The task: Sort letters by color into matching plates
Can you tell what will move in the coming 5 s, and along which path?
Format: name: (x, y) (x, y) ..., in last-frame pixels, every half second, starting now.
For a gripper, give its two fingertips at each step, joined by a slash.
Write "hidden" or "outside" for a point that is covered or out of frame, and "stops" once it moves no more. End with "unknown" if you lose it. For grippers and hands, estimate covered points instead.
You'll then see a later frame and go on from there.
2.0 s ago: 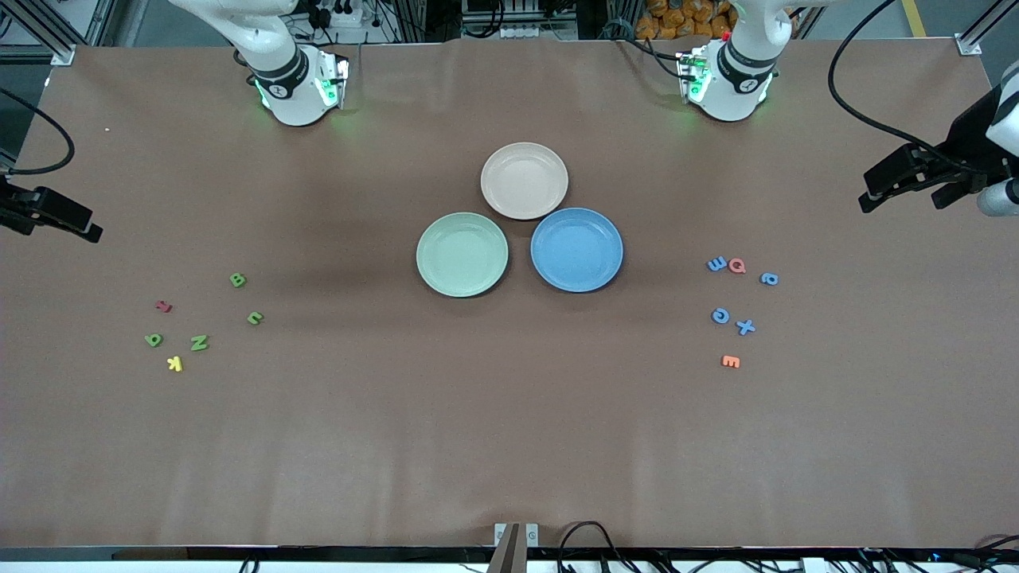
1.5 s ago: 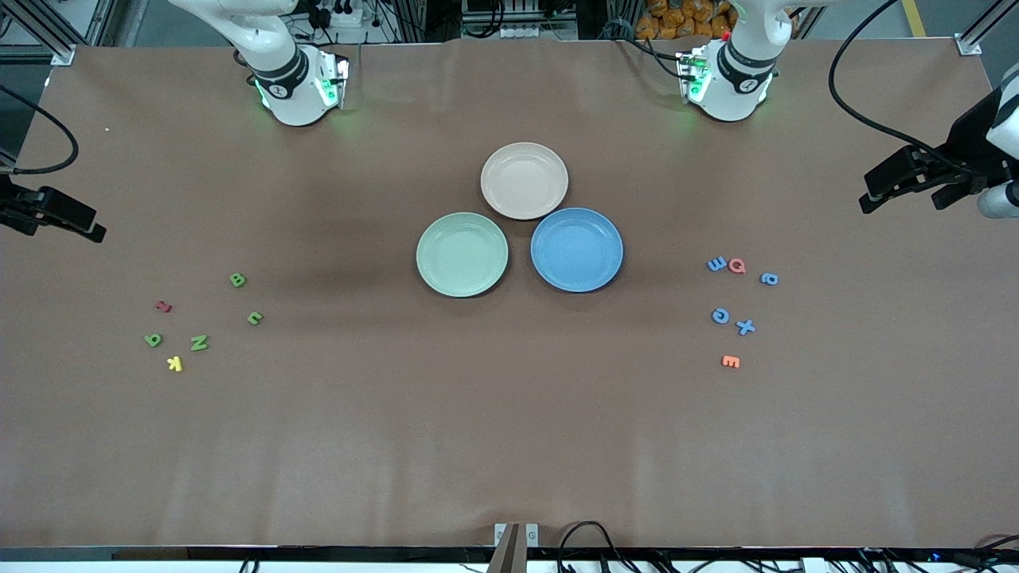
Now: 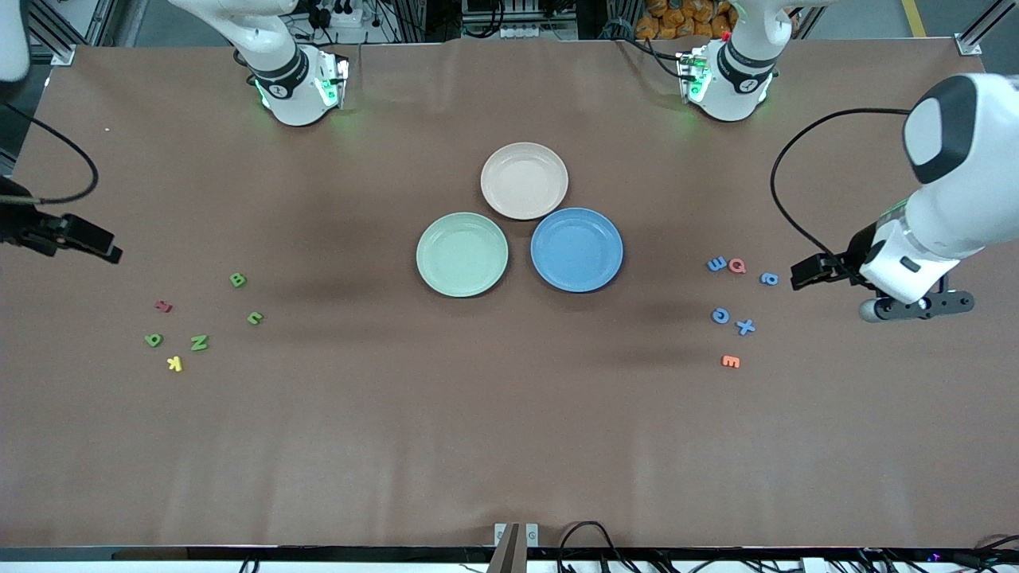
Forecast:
robot's left gripper: (796, 286)/(848, 280) (777, 298)/(826, 292) (773, 302)/(819, 296) (760, 309)/(803, 302) (746, 320)/(786, 313) (743, 323)/(782, 316) (739, 325)/(776, 318) (736, 327)/(770, 320) stops
robot's right gripper: (59, 250)/(118, 257) (126, 292)/(174, 299) (177, 317)/(217, 327) (207, 320)/(242, 332) (227, 322)/(260, 335) (244, 311)/(276, 323) (246, 308)/(277, 320) (247, 312)/(266, 319) (240, 313)/(258, 319) stops

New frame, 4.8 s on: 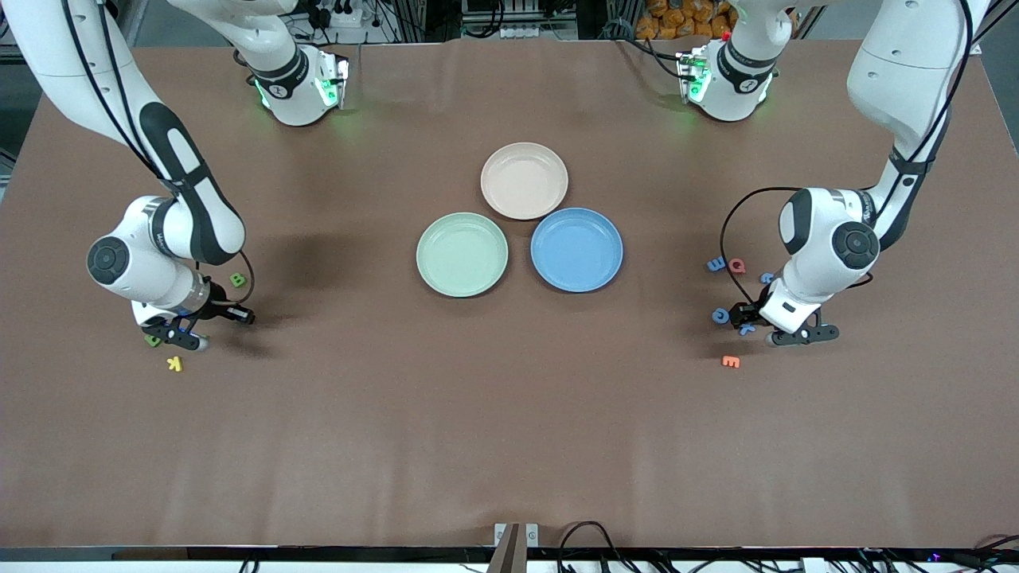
small green letter: (252, 317) (277, 310) (302, 302) (354, 284) (410, 263) (446, 249) (448, 255) stops
blue letter X: (745, 326) (746, 327) (746, 328) (749, 329) (752, 330) (752, 327) hidden hidden hidden (577, 233) (581, 236)
robot's left gripper: (736, 326)/(767, 322) (735, 326)/(765, 323) (737, 328)/(763, 325) (743, 330)/(758, 329) (744, 332)/(759, 331) (745, 329)/(761, 328) (698, 309)/(714, 308) (636, 274)/(652, 271) (600, 249)/(615, 245) (586, 239)/(605, 233) (581, 237)/(611, 227)
robot's right gripper: (240, 316)/(250, 319) (240, 316)/(250, 320) (273, 307)/(284, 311) (341, 284)/(352, 288) (391, 262)/(402, 266) (425, 248)/(436, 252) (439, 244)/(459, 252) (409, 246)/(447, 259) (328, 282)/(367, 296) (237, 297)/(273, 315) (197, 291)/(229, 311)

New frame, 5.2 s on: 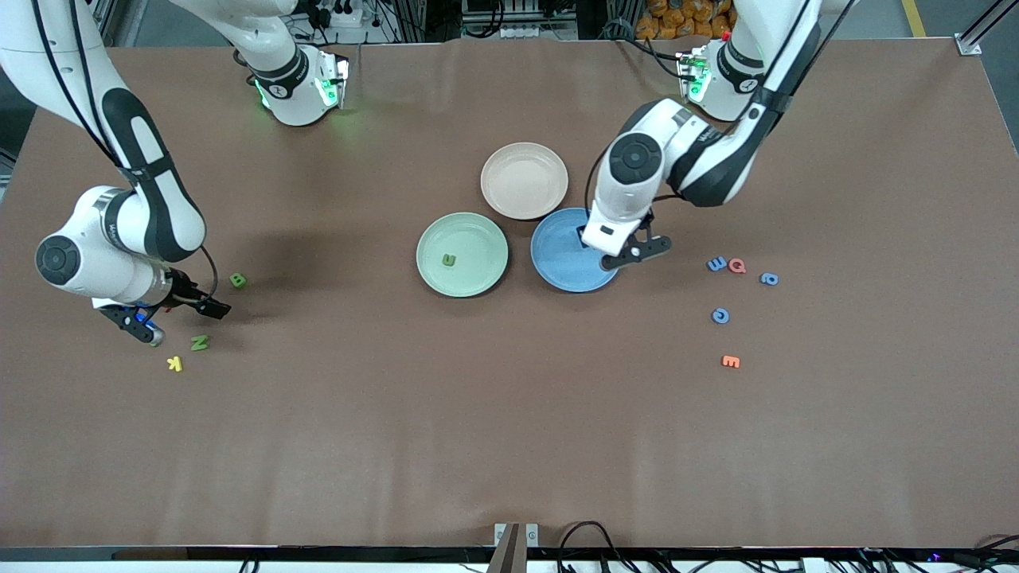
green letter B: (237, 280) (237, 280) (237, 280) (237, 280) (237, 280) (237, 280) (237, 280) (239, 281) (261, 285) (330, 279) (397, 259)
robot's left gripper: (593, 244)/(623, 234) (639, 269)/(670, 261) (681, 288)/(713, 282) (711, 305)/(742, 301) (717, 317)/(746, 314) (714, 324)/(741, 320) (711, 324)/(737, 321) (710, 323)/(735, 321) (707, 322)/(731, 320) stops
robot's right gripper: (195, 288)/(226, 309) (204, 282)/(235, 301) (212, 270)/(243, 287) (217, 268)/(248, 285) (221, 271)/(247, 284) (226, 276)/(243, 285) (227, 278)/(240, 285) (227, 280)/(240, 286) (246, 286)/(259, 292) (317, 280)/(330, 286) (385, 258)/(399, 265)

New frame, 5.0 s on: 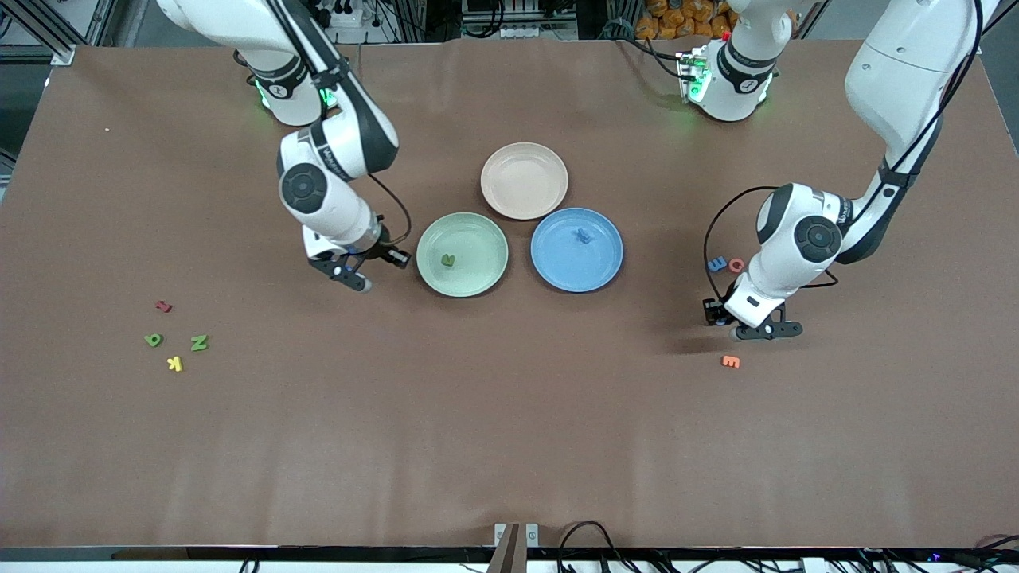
green letter B: (401, 258) (445, 259) (449, 277) stops
round blue letter G: (720, 317) (710, 314) (684, 302) (647, 277) (600, 247) (588, 238) (588, 245) stops
robot's left gripper: (711, 322)/(726, 321) (703, 319)/(718, 317) (678, 305)/(694, 303) (645, 280)/(661, 276) (607, 250)/(623, 245) (590, 238)/(605, 232) (584, 239)/(616, 225) (603, 255)/(638, 238) (678, 289)/(714, 271) (739, 299)/(774, 277) (773, 294)/(811, 274)
robot's right gripper: (389, 256)/(403, 264) (429, 252)/(443, 260) (436, 255)/(460, 269) (412, 260)/(448, 279) (336, 299)/(372, 317) (250, 319)/(285, 338) (196, 320)/(229, 339) (168, 325)/(200, 345) (172, 331)/(204, 351) (176, 335)/(207, 355) (180, 336)/(210, 355)

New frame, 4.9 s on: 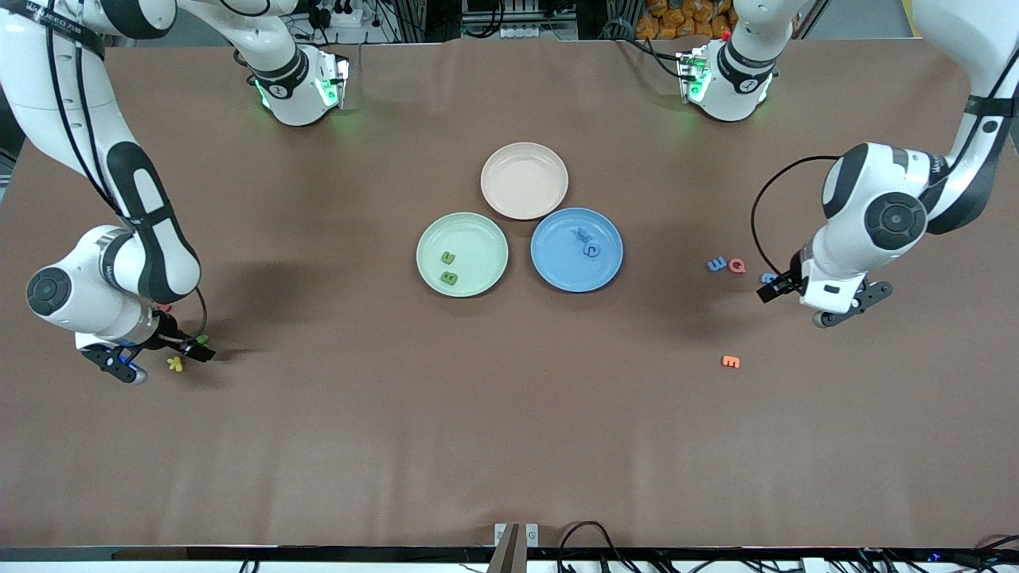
green letter N: (199, 342) (202, 344) (204, 345) (242, 341) (282, 336) (332, 319) (390, 290) (448, 261) (470, 252) (461, 260) (460, 261)
robot's left gripper: (769, 295)/(807, 274) (787, 292)/(826, 274) (808, 290)/(848, 273) (799, 291)/(835, 270) (794, 292)/(818, 259) (783, 300)/(795, 262) (783, 303)/(786, 264) (782, 299)/(782, 265) (774, 300)/(774, 268) (767, 295)/(769, 268) (778, 296)/(779, 270)
robot's right gripper: (179, 336)/(210, 355) (190, 343)/(205, 352) (191, 343)/(205, 352) (197, 345)/(211, 353) (242, 340)/(258, 349) (336, 314)/(353, 322) (418, 274)/(436, 280) (446, 252)/(464, 257) (437, 248)/(473, 258) (405, 264)/(445, 275) (305, 310)/(347, 319)

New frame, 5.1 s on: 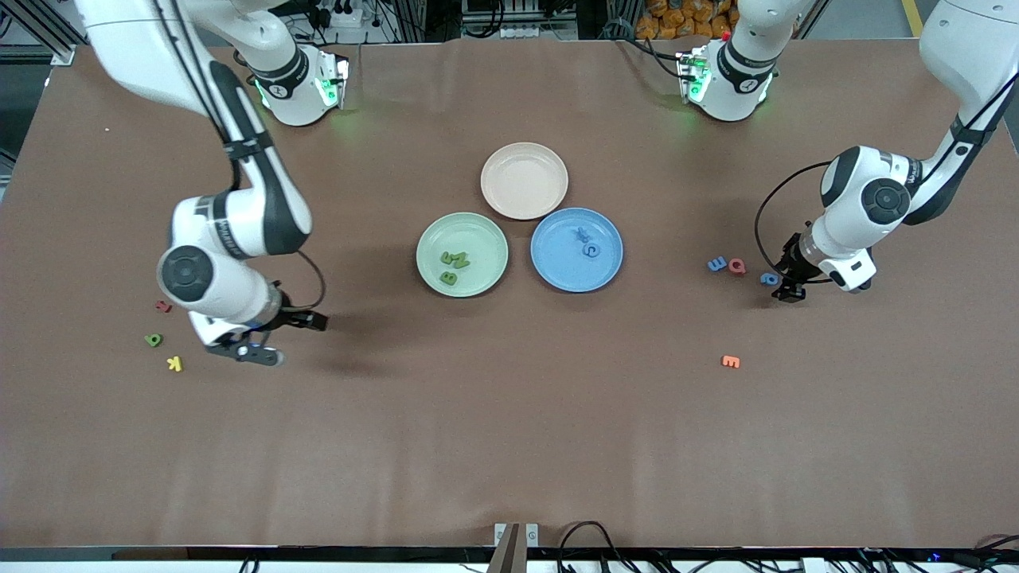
small blue letter g: (769, 279) (769, 279) (769, 279) (769, 279) (769, 280) (769, 282) (768, 286) (767, 291) (757, 293) (747, 296) (713, 288)
robot's left gripper: (778, 296)/(779, 270) (777, 295)/(778, 271) (776, 294)/(777, 271) (775, 294)/(776, 271) (773, 294)/(774, 271) (772, 290)/(773, 279) (773, 293)/(774, 283) (771, 300)/(773, 289) (771, 305)/(773, 294) (749, 305)/(751, 293) (709, 294)/(712, 282)
robot's right gripper: (279, 316)/(321, 325) (193, 319)/(236, 330) (125, 318)/(166, 330) (118, 323)/(158, 335) (117, 332)/(156, 344) (118, 339)/(156, 351) (121, 341)/(157, 353) (133, 338)/(169, 350) stops

